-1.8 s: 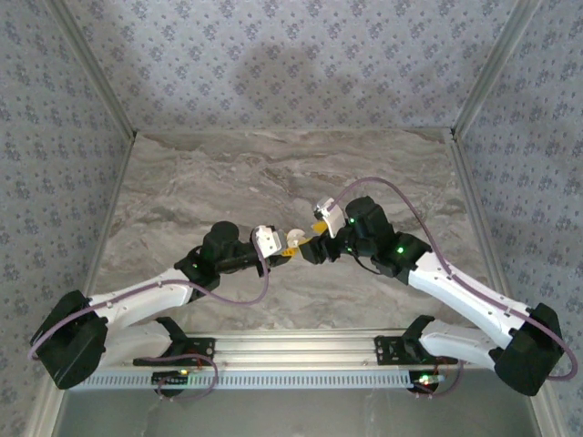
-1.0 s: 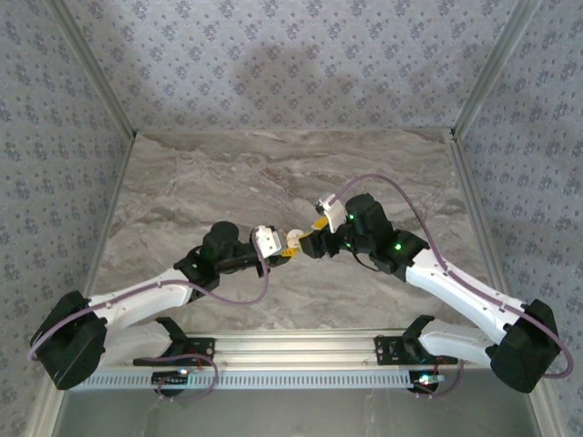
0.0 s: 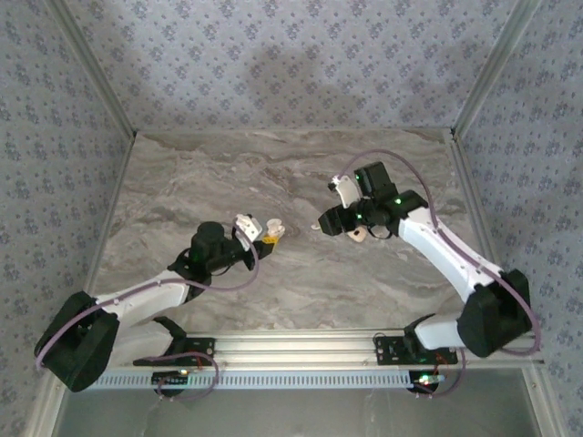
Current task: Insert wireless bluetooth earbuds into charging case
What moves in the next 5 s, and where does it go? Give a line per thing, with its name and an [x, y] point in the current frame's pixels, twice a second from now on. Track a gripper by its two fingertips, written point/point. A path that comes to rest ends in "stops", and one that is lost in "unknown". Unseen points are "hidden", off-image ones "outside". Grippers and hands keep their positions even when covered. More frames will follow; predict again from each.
white round charging case: [275, 228] [262, 224] [255, 224] [253, 224] [251, 225] [251, 226] [251, 226] [259, 225] [280, 224] [291, 222] [300, 225]
white earbud: [315, 227] [315, 227] hidden hidden hidden hidden hidden hidden [315, 212] [317, 208] [308, 216]
robot's left gripper: [273, 232]/[277, 237] [260, 228]/[263, 232] [254, 228]/[257, 231] [252, 230]/[255, 233] [251, 230]/[255, 233] [251, 231]/[254, 234] [250, 231]/[254, 234] [256, 234]/[259, 237] [280, 229]/[283, 233] [291, 225]/[294, 229] [303, 230]/[305, 235]
robot's right gripper: [319, 225]/[333, 217] [322, 228]/[327, 214] [320, 234]/[319, 220] [314, 232]/[312, 219] [315, 234]/[312, 223] [314, 231]/[312, 223] [313, 229]/[312, 224] [314, 227]/[314, 221] [314, 219]/[316, 213] [319, 213]/[322, 208] [304, 224]/[307, 219]

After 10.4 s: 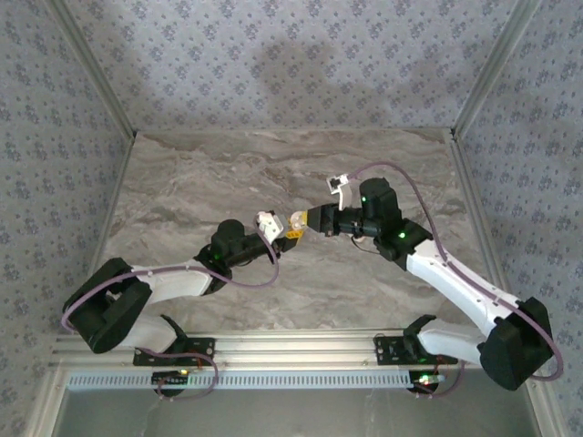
white round charging case: [298, 220] [298, 228] [299, 236] [299, 241] stops
white earbud: [301, 220] [301, 228] [302, 236] [302, 240] hidden hidden hidden hidden hidden hidden hidden
robot's left gripper: [299, 225]/[302, 230] [299, 233]/[301, 238] [298, 242]/[299, 247] [297, 244]/[298, 250] [297, 244]/[298, 249] [296, 242]/[297, 247] [297, 242]/[298, 248] [297, 242]/[298, 248] [297, 243]/[298, 248] [296, 241]/[298, 249] [274, 210]/[291, 239]
robot's right gripper: [302, 216]/[305, 215] [313, 222]/[320, 213] [318, 248]/[320, 218] [309, 256]/[304, 224] [301, 259]/[295, 231] [308, 263]/[303, 240] [312, 252]/[310, 232] [303, 251]/[301, 236] [302, 249]/[299, 239] [302, 245]/[301, 239] [307, 241]/[307, 236]

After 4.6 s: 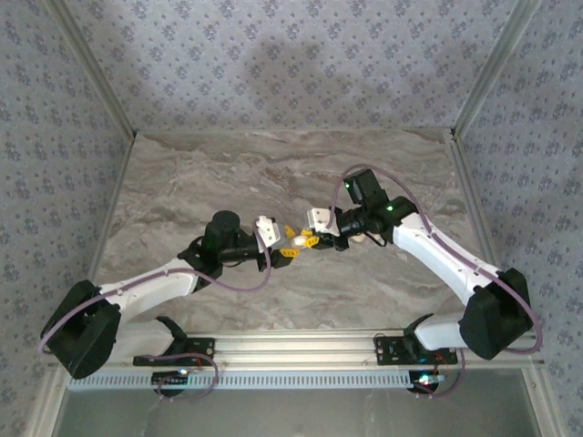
white round charging case: [301, 240] [303, 241] [300, 237] [291, 230] [277, 230] [268, 232] stops
robot's left gripper: [295, 235]/[299, 250] [265, 204]/[284, 231] [233, 200]/[261, 214] [207, 203]/[238, 206] [195, 204]/[226, 203] [188, 206]/[220, 203] [187, 205]/[218, 202] [190, 205]/[220, 202] [193, 202]/[222, 200] [220, 212]/[246, 213] [241, 213]/[266, 216]
robot's right gripper: [304, 243]/[303, 238] [307, 241]/[307, 236] [302, 235]/[303, 231] [291, 225]/[292, 222] [275, 225]/[276, 223] [266, 232]/[267, 230] [261, 229]/[262, 227] [265, 232]/[269, 228] [269, 226]/[276, 219] [316, 208]/[332, 204] [347, 225]/[371, 233]

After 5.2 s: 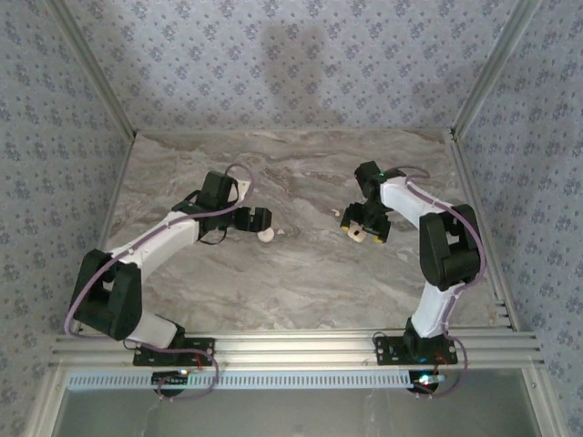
pink charging case: [357, 233] [358, 235] [352, 234] [347, 233] [326, 228] [295, 222] [277, 229] [271, 226] hidden [278, 228] [277, 231]
robot's left gripper: [243, 215]/[268, 218] [247, 215]/[271, 218] [249, 215]/[273, 218] [247, 215]/[269, 215] [245, 200]/[263, 200] [255, 211]/[267, 212] [262, 220]/[273, 222] [264, 219]/[272, 220] [266, 222]/[273, 223] [268, 221]/[273, 222] [269, 233]/[271, 237]
robot's right gripper: [347, 230]/[372, 240] [347, 230]/[368, 239] [349, 233]/[364, 239] [342, 233]/[355, 237] [319, 226]/[332, 222] [290, 230]/[296, 218] [274, 237]/[277, 222] [268, 236]/[271, 221] [266, 230]/[269, 214] [265, 231]/[271, 211] [293, 231]/[299, 204]

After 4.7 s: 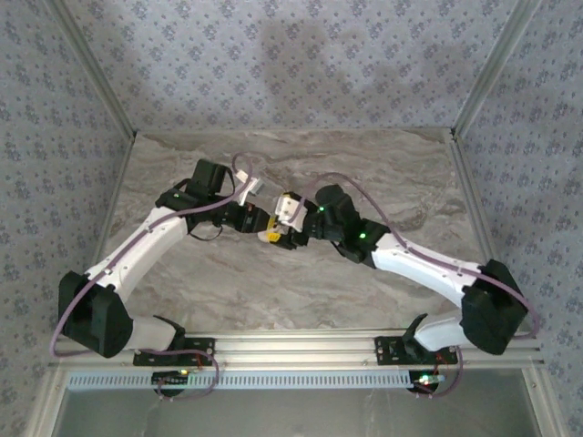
pink charging case: [278, 228] [277, 233] [276, 238] [276, 239] [275, 239] [275, 239] [274, 238] [276, 236] [278, 236] [281, 236] [287, 235]
robot's left gripper: [269, 222]/[273, 223] [268, 236]/[269, 242] [271, 239]/[271, 245] [271, 240]/[271, 245] [271, 236]/[272, 250] [272, 236]/[273, 251] [273, 236]/[273, 250] [273, 238]/[273, 245] [274, 236]/[274, 243] [278, 242]/[278, 249] [288, 241]/[289, 248]
robot's right gripper: [267, 234]/[275, 206] [295, 237]/[298, 211] [283, 247]/[281, 228] [280, 246]/[278, 235] [280, 244]/[279, 238] [280, 243]/[279, 238] [279, 243]/[278, 237] [279, 243]/[278, 234] [283, 234]/[282, 215] [294, 222]/[295, 204] [315, 209]/[322, 196]

